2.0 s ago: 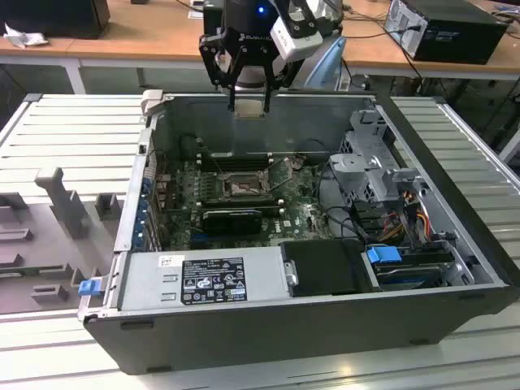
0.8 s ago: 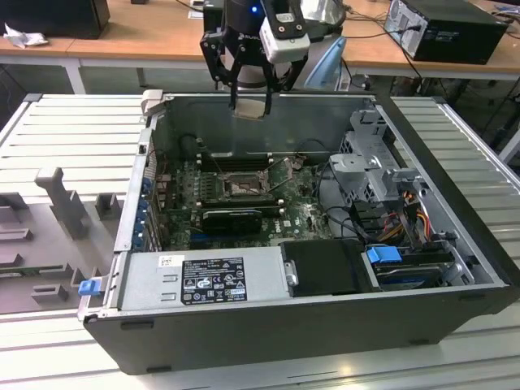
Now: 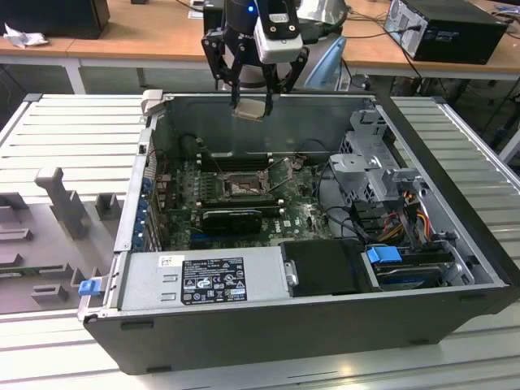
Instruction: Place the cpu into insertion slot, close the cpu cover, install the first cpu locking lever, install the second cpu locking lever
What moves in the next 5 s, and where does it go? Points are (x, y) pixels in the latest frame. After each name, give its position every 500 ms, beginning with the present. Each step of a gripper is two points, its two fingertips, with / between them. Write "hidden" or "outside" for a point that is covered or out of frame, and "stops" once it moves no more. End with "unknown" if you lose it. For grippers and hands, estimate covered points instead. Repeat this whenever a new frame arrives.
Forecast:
gripper: (266, 113)/(238, 107) (266, 113)/(239, 107) (267, 114)/(240, 106) (267, 115)/(241, 106) (267, 116)/(244, 105) (267, 117)/(245, 105) (267, 118)/(247, 105) (267, 119)/(249, 105) (267, 120)/(251, 105) stops

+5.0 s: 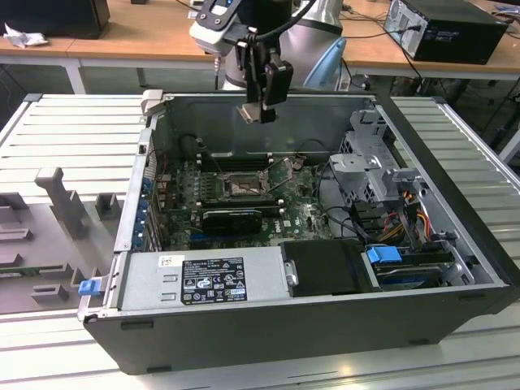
silver CPU chip: (257, 111) (258, 112) (258, 115) (258, 119) (257, 124) (257, 129) (256, 136) (255, 141) (254, 146) (253, 150) (253, 154)
gripper: (265, 122)/(255, 106) (264, 123)/(257, 106) (263, 124)/(258, 107) (262, 128)/(258, 111) (260, 135)/(257, 118) (260, 139)/(257, 122) (259, 145)/(256, 128) (258, 149)/(256, 132) (257, 157)/(255, 140) (256, 162)/(254, 145) (255, 165)/(253, 148)

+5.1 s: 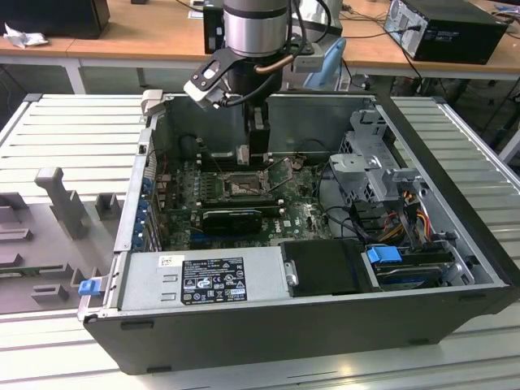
silver CPU chip: (253, 155) (252, 159) (251, 163) (251, 167) (250, 171) (250, 174) (249, 176) (248, 179) (247, 181) stops
gripper: (255, 166)/(253, 149) (254, 170)/(252, 153) (254, 174)/(252, 157) (253, 177)/(251, 161) (252, 181)/(250, 164) (251, 185)/(249, 169) (249, 189)/(247, 172) (248, 189)/(246, 173) (248, 192)/(246, 176) stops

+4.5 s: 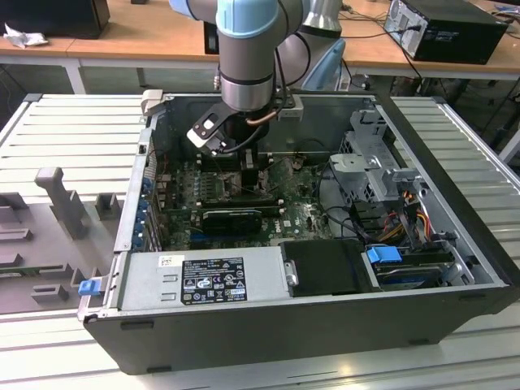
gripper: (247, 193)/(245, 177) (247, 194)/(245, 178) (247, 195)/(245, 176) (247, 191)/(245, 176) (246, 181)/(246, 181) (247, 180)/(247, 180) (247, 180)/(247, 180) (251, 180)/(251, 180) (254, 178)/(254, 178) (254, 173)/(254, 173) (256, 160)/(255, 160)

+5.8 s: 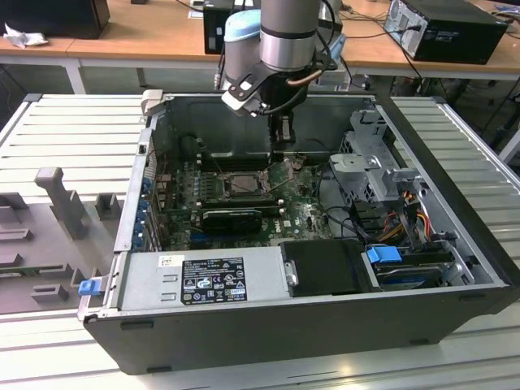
metal CPU socket cover: (277, 175) (277, 175) (277, 175) (277, 175) (277, 175) (277, 175) (276, 173) (274, 171) (270, 171) (267, 170) (261, 173)
gripper: (276, 162)/(276, 161) (283, 162)/(283, 162) (289, 162)/(289, 162) (294, 163)/(294, 163) (299, 165)/(299, 165) (301, 167)/(301, 167) (295, 167)/(295, 167) (289, 168)/(289, 167) (283, 168)/(283, 167) (278, 168)/(278, 168) (274, 168)/(274, 168)

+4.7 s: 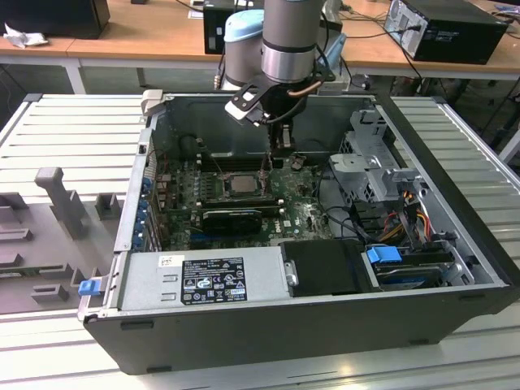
metal CPU socket cover: (266, 170) (258, 175) (250, 180) (245, 183) stops
gripper: (277, 168)/(277, 168) (272, 168)/(272, 168) (269, 168)/(269, 168) (267, 170)/(267, 170) (258, 173)/(258, 172) (250, 177)/(250, 177) (244, 177)/(244, 177) (244, 176)/(244, 176) (245, 171)/(245, 171) (245, 161)/(245, 161) (245, 161)/(245, 161)

